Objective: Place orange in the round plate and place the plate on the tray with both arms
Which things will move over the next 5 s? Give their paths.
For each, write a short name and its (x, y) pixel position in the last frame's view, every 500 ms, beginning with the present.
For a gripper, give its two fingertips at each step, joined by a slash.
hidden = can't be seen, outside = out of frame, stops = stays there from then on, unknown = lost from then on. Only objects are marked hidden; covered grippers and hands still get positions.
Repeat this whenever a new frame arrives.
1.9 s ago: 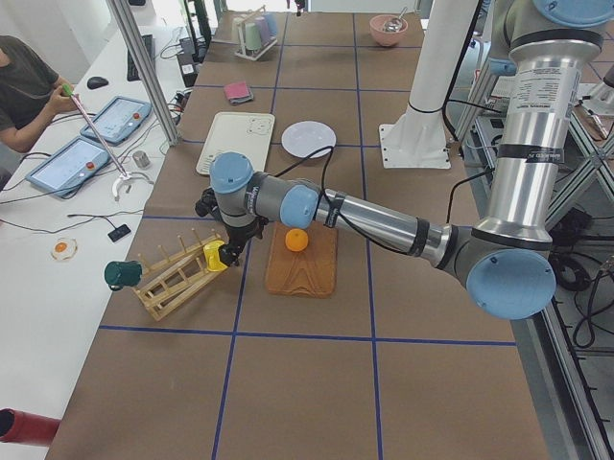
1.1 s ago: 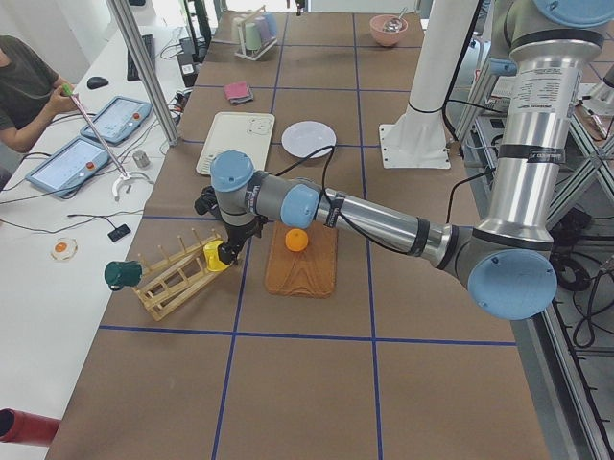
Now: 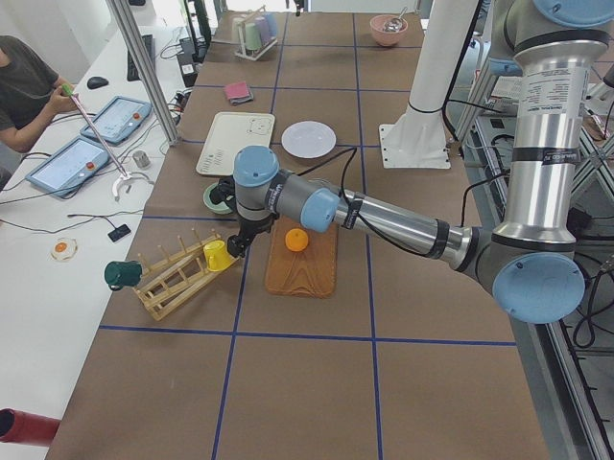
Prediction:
orange: (296, 240) (296, 240) (296, 240) (296, 240) (296, 240) (296, 240) (296, 240) (296, 240) (298, 231) (300, 221) (302, 187)
robot's left gripper: (242, 255)/(266, 233) (241, 250)/(265, 229) (244, 243)/(265, 219) (259, 235)/(279, 214) (280, 234)/(297, 215) (283, 237)/(299, 221) (284, 243)/(300, 226) (285, 245)/(301, 229) (288, 249)/(303, 232) (292, 243)/(304, 229) (289, 187)/(296, 172)

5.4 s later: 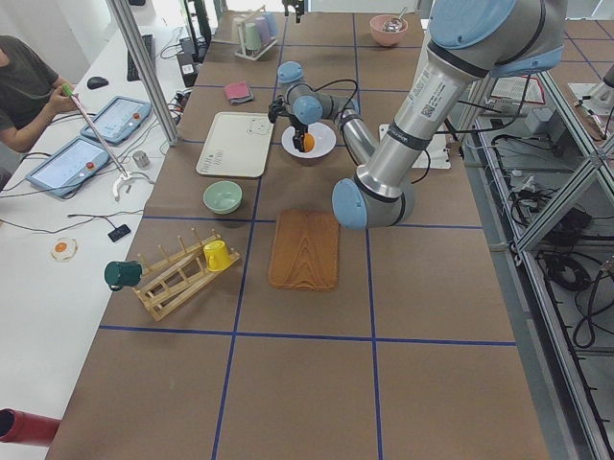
robot's left gripper: (301, 152)/(305, 138) (308, 144)/(311, 132) (307, 147)/(310, 134) (303, 141)/(307, 124) (288, 155)/(298, 138) (258, 197)/(275, 179) (243, 229)/(262, 209) (240, 234)/(259, 215) (237, 238)/(257, 218) stops
robot's right gripper: (297, 27)/(286, 21) (297, 27)/(287, 21) (297, 28)/(287, 23) (296, 34)/(284, 29) (301, 56)/(292, 51) (308, 90)/(303, 84) (311, 104)/(315, 106) (315, 101)/(322, 110) (315, 107)/(322, 117) (313, 115)/(320, 125) (312, 122)/(316, 128)

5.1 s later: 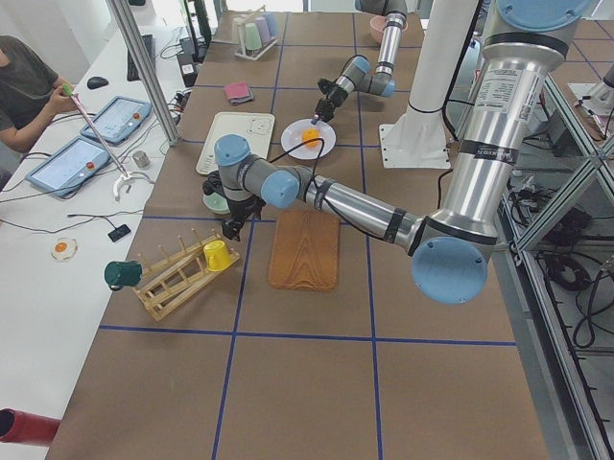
orange: (311, 139) (297, 131) (283, 123) (254, 129) (233, 134) stops
white round plate: (308, 139) (300, 130) (292, 121) (264, 129) (244, 135) stops
robot's right gripper: (313, 124)/(315, 128) (312, 123)/(313, 124) (299, 110)/(300, 111) (270, 117)/(271, 118) (253, 125)/(254, 126) (252, 127)/(253, 128) (252, 126)/(254, 129) (252, 118)/(261, 128) (264, 105)/(273, 117) (286, 91)/(292, 101) (284, 72)/(286, 77)

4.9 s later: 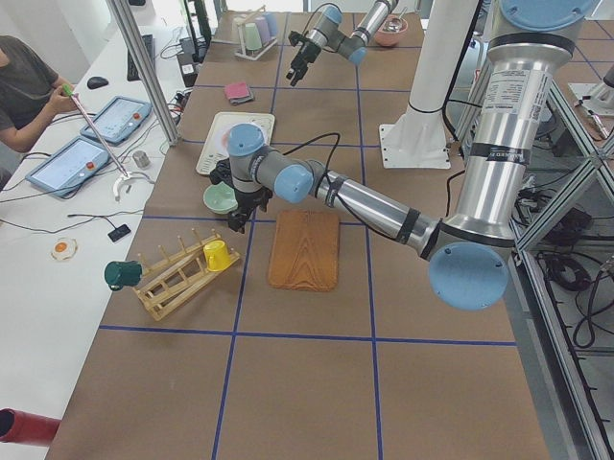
robot's left gripper: (242, 231)/(262, 212) (240, 231)/(261, 212) (231, 238)/(255, 220) (224, 262)/(249, 242) (238, 284)/(258, 258) (243, 287)/(260, 259) (245, 289)/(261, 261) (245, 284)/(258, 255) (244, 282)/(257, 252) stops
robot's right gripper: (287, 80)/(291, 87) (280, 50)/(278, 50) (283, 41)/(277, 36) (289, 28)/(280, 20) (299, 18)/(291, 11) (302, 18)/(295, 11) (300, 18)/(295, 12) (298, 18)/(295, 13) (297, 18)/(296, 13) (298, 21)/(296, 15) (300, 27)/(297, 19)

